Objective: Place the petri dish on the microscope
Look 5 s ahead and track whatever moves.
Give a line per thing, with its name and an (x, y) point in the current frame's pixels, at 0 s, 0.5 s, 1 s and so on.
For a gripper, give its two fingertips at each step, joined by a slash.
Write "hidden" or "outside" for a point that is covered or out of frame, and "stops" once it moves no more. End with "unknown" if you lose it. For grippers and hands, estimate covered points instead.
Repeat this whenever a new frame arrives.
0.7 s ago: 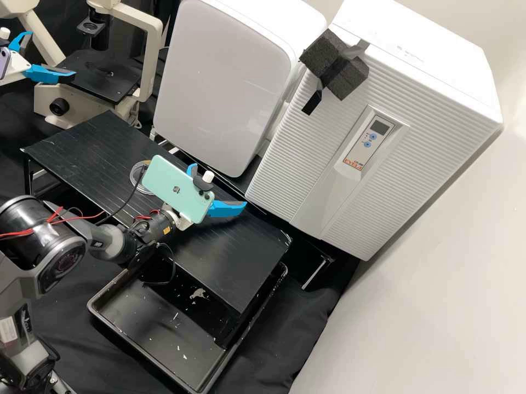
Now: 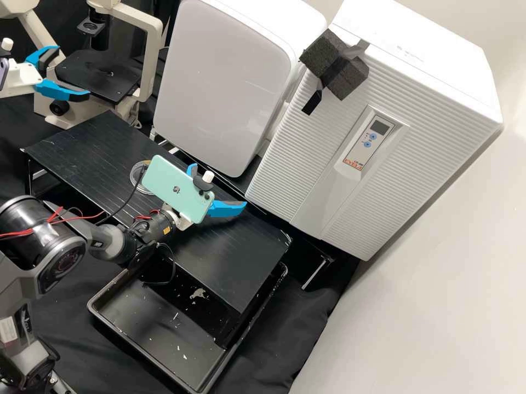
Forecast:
left gripper: (60, 48)/(90, 93) (94, 86)/(108, 134) (128, 125)/(126, 175) (151, 149)/(142, 199) (157, 149)/(153, 196) (157, 149)/(154, 197) (155, 153)/(155, 199) (154, 153)/(154, 200) (155, 151)/(154, 201) (155, 152)/(155, 200) (156, 154)/(157, 198)

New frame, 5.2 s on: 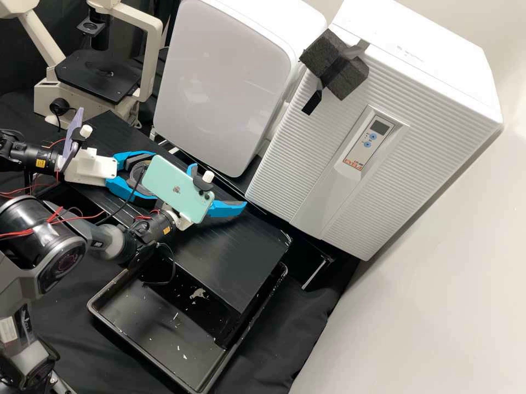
clear petri dish: (150, 177) (150, 176) (150, 176) (125, 148) (98, 111) (85, 86) (89, 77) (96, 72) (100, 70) stops
left gripper: (156, 154)/(158, 198) (158, 156)/(159, 195) (158, 157)/(159, 195) (130, 127)/(135, 163) (97, 91)/(112, 121) (80, 68)/(103, 92) (81, 60)/(107, 83) (87, 55)/(114, 78) (91, 53)/(119, 77) (86, 52)/(118, 79) (83, 52)/(118, 80)

